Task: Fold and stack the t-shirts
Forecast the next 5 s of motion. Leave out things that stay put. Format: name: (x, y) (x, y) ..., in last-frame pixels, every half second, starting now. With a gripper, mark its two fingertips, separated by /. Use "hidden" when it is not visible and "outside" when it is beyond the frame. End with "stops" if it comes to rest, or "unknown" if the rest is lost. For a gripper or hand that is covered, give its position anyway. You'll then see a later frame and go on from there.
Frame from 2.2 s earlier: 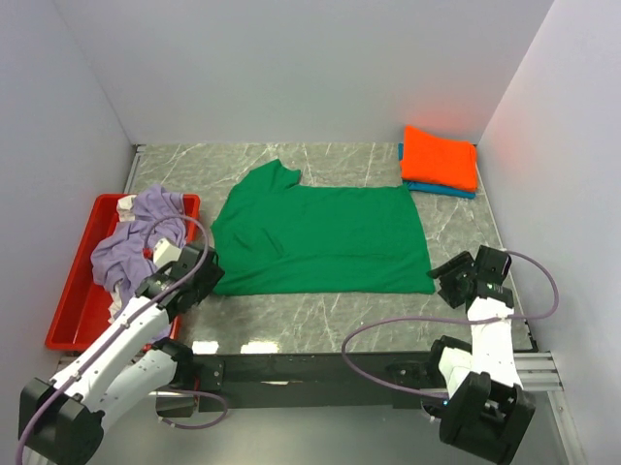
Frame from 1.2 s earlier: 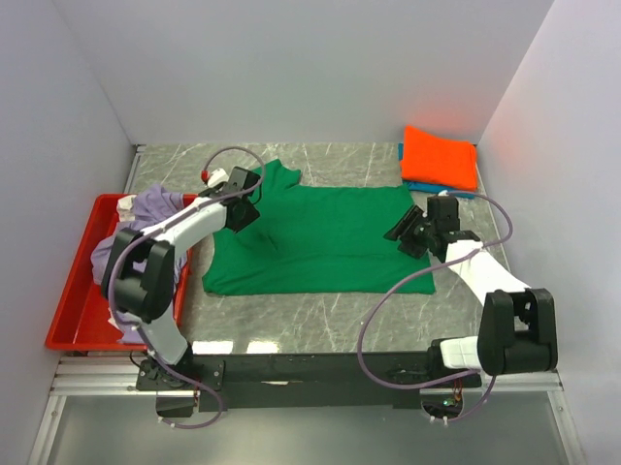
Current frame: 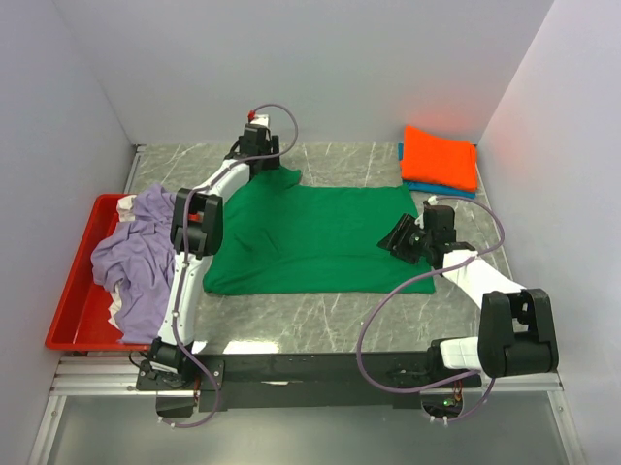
robot's left gripper: (255, 162)/(275, 162) (262, 162)/(277, 163) (268, 166)/(276, 167) (268, 160)/(271, 160) (270, 158)/(272, 158) (272, 160)/(274, 160) (272, 160)/(274, 160) (273, 158)/(274, 158) (273, 156)/(274, 156) (271, 149)/(271, 148) (275, 158)/(276, 158)
robot's right gripper: (378, 244)/(390, 251) (378, 245)/(389, 252) (380, 231)/(390, 238) (392, 206)/(400, 213) (404, 189)/(412, 195) (406, 179)/(414, 183) (401, 189)/(408, 192) (405, 185)/(408, 186) (405, 190)/(406, 190) (409, 192)/(409, 192) (421, 191)/(421, 191)

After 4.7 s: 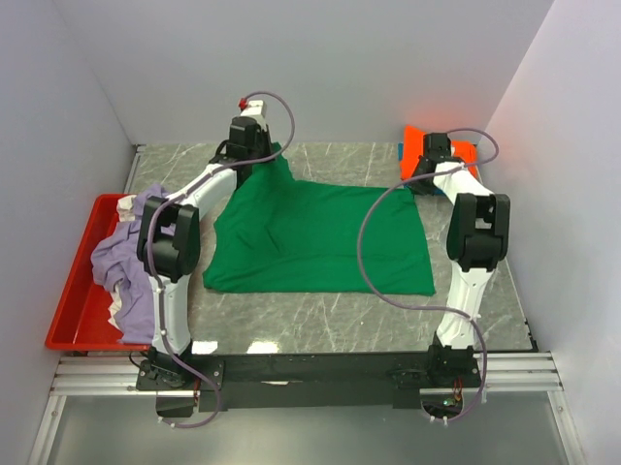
green t-shirt: (315, 233) (318, 242) (319, 251) stops
robot's left gripper: (273, 149)/(273, 149) (271, 168)/(272, 168) (253, 199)/(253, 199) (247, 226)/(248, 226) (249, 243)/(250, 243) (250, 243)/(250, 243) (250, 244)/(250, 243) (250, 244)/(251, 243) (250, 244)/(250, 244) (257, 216)/(257, 216) (258, 200)/(259, 200)
robot's right gripper: (414, 192)/(414, 192) (424, 197)/(424, 197) (422, 217)/(422, 217) (422, 229)/(422, 229) (416, 236)/(423, 242) (411, 248)/(418, 257) (414, 240)/(419, 251) (414, 241)/(417, 251) (417, 243)/(418, 245) (423, 221)/(423, 221) (422, 220)/(424, 230)

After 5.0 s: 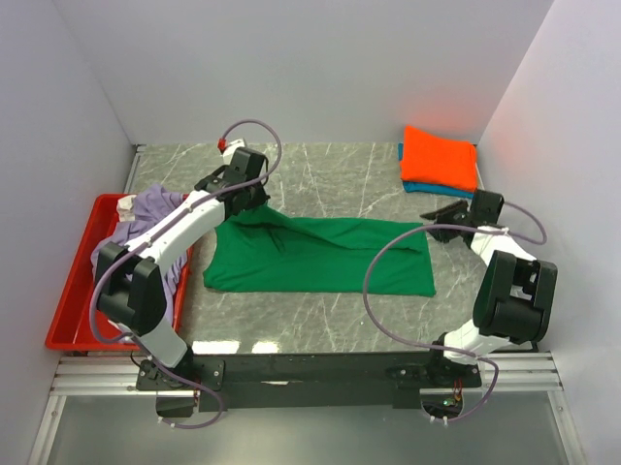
robot's left gripper: (259, 199)/(259, 199) (257, 210)/(257, 209) (257, 211)/(257, 211) (257, 210)/(258, 210) (256, 209)/(257, 209) (251, 177)/(252, 177) (249, 182)/(249, 181) (244, 219)/(244, 219) (244, 234)/(245, 234) (243, 239)/(243, 239) (244, 248)/(246, 247)
robot's right gripper: (422, 216)/(425, 226) (419, 241)/(421, 251) (418, 246)/(420, 256) (417, 249)/(418, 256) (416, 248)/(416, 248) (427, 195)/(427, 195) (423, 199)/(423, 199) (424, 220)/(424, 220) (426, 242)/(426, 242) (428, 250)/(428, 250) (425, 255)/(427, 258)

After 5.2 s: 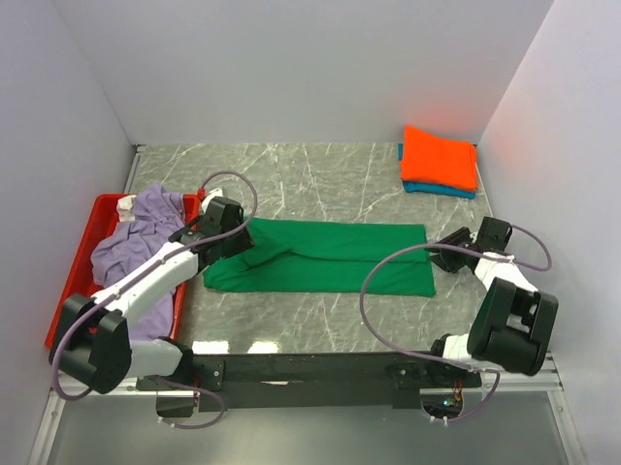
robot's left gripper: (240, 247)/(252, 241) (250, 239)/(256, 236) (242, 249)/(252, 245) (252, 257)/(255, 256) (261, 266)/(262, 266) (262, 274)/(262, 274) (262, 273)/(263, 273) (256, 265)/(260, 263) (252, 273)/(253, 272) (244, 287)/(244, 287) (244, 287)/(244, 287)
robot's right gripper: (426, 248)/(430, 256) (395, 228)/(401, 233) (337, 218)/(344, 220) (272, 221)/(281, 221) (266, 231)/(276, 229) (263, 238)/(273, 236) (282, 256)/(287, 255) (285, 260)/(292, 259) (284, 264)/(293, 264) (283, 273)/(292, 273) (287, 274)/(294, 274)

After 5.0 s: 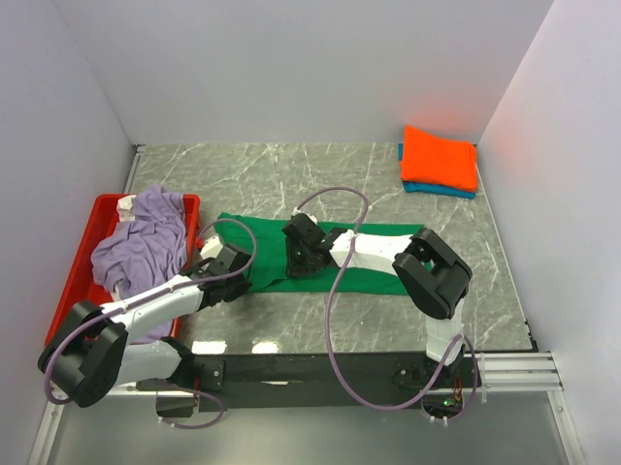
robot's left gripper: (244, 287)/(244, 287) (243, 286)/(243, 286) (242, 285)/(242, 285) (244, 241)/(244, 241) (248, 249)/(248, 249) (255, 227)/(255, 227) (262, 201)/(262, 201) (290, 190)/(292, 189) (302, 188)/(309, 184) (299, 184)/(313, 174) (277, 182)/(292, 173)
robot's right gripper: (287, 274)/(293, 274) (291, 273)/(291, 273) (296, 276)/(297, 276) (325, 244)/(339, 246) (385, 240)/(399, 245) (387, 252)/(398, 257) (350, 290)/(359, 295) (302, 315)/(312, 320) (268, 303)/(278, 307) (267, 285)/(277, 288) (334, 267)/(345, 271)

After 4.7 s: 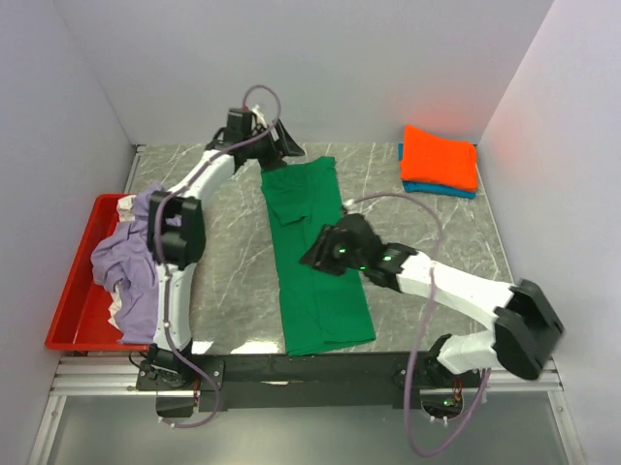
green t-shirt: (315, 257) (315, 257) (315, 257) (311, 248) (307, 240) (305, 236) (305, 236) (305, 239) (306, 243) (308, 249) (309, 250)
robot's left gripper: (288, 166)/(304, 155) (285, 229)/(301, 222) (294, 232)/(311, 230) (289, 213)/(305, 211) (283, 209)/(301, 207) (253, 282)/(266, 279) (259, 309)/(271, 305) (271, 319)/(278, 317) (271, 322)/(271, 322) (260, 335)/(273, 331) (258, 339)/(268, 335)
robot's right gripper: (300, 261)/(310, 265) (342, 277)/(354, 281) (348, 288)/(360, 291) (349, 285)/(361, 289) (348, 287)/(359, 290) (344, 302)/(356, 303) (347, 307)/(356, 308) (347, 310)/(351, 311) (354, 317)/(354, 317) (352, 330)/(355, 330) (353, 335)/(359, 337)

